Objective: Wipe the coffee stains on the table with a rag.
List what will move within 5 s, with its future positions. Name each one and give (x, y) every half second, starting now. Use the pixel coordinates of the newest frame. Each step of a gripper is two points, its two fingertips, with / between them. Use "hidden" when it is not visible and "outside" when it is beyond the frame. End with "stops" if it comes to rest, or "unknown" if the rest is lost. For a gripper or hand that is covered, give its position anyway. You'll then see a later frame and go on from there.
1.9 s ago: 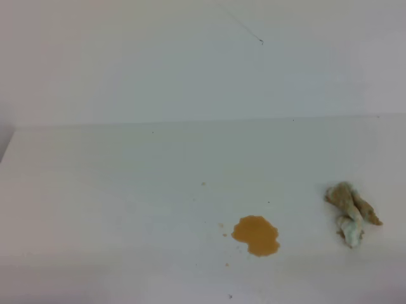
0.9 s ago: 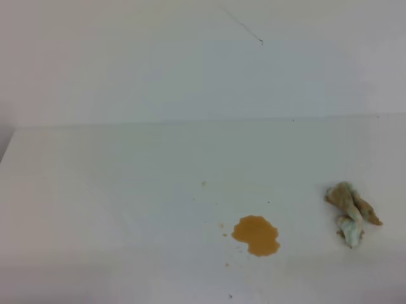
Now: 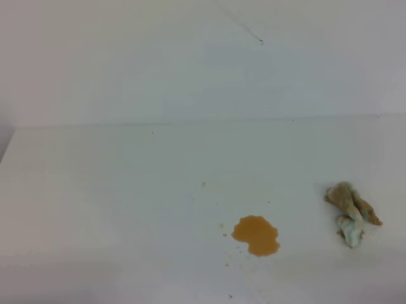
robot's right gripper: outside outside outside outside outside outside outside outside (399, 141)/outside (361, 173)/(388, 168) (352, 189)/(368, 186)

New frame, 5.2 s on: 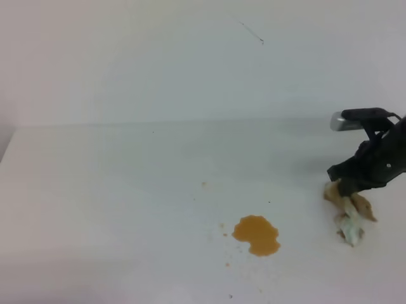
stained light green rag: (349, 210) (261, 173) (243, 208) (249, 224) (239, 218) (241, 247) (241, 259) (241, 271) (268, 236) (336, 162) (371, 200)
robot's right gripper: (345, 180)/(353, 178) (266, 148)/(269, 146) (232, 188)/(234, 185) (242, 219)/(244, 216) (226, 203)/(228, 200) (245, 239)/(247, 236) (287, 225)/(290, 222) (248, 252)/(251, 250) (264, 219)/(267, 217) (345, 136)/(348, 134) (384, 175)/(388, 174)

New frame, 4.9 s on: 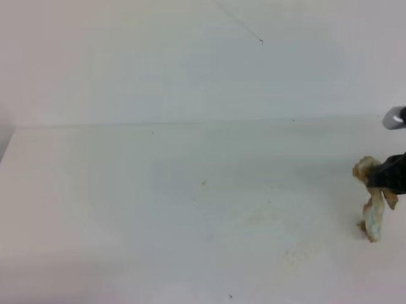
stained light green rag: (374, 196) (360, 217) (357, 223) stops
robot's right gripper: (384, 165)/(388, 164) (364, 189)/(382, 185) (363, 126)/(388, 118) outside outside outside outside outside outside outside outside

